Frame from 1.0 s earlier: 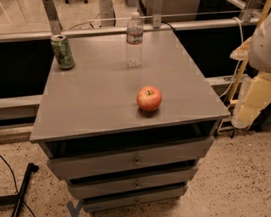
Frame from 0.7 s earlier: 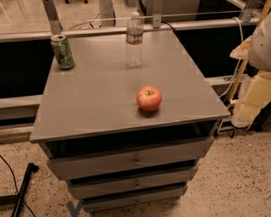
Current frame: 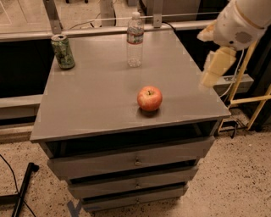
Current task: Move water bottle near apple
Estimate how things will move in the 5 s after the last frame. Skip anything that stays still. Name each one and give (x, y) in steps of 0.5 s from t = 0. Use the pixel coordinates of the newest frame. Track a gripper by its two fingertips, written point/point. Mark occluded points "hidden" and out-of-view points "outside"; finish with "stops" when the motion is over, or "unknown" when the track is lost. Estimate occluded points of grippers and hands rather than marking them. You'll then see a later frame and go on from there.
clear plastic water bottle: (135, 41) (135, 41) (135, 41) (135, 41) (135, 41) (135, 41) (135, 40) (135, 40) (135, 39) (132, 35) (129, 31)
robot gripper with yellow fingers: (204, 88)/(198, 37) (180, 68)/(178, 23) (178, 65)/(177, 19) (171, 64)/(174, 21) (158, 61)/(170, 24) (141, 48)/(162, 19) (134, 41)/(153, 19) (131, 37)/(145, 21) (128, 33)/(136, 22) (125, 28)/(133, 18) (122, 23)/(130, 13)

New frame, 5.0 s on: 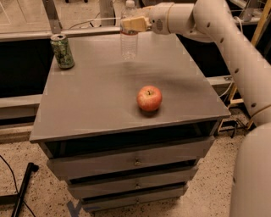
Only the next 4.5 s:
clear plastic water bottle: (129, 31) (133, 26) (139, 33) (147, 47) (145, 51) (144, 58) (144, 61) (144, 65) (144, 68) (143, 67)
robot gripper with yellow fingers: (122, 23)/(130, 13) (124, 19)/(133, 7) (130, 25)/(140, 11) (138, 39)/(148, 26) (136, 44)/(146, 31) (135, 52)/(146, 38) (135, 55)/(146, 42) (133, 61)/(153, 39) (130, 67)/(161, 37) (130, 70)/(163, 37)

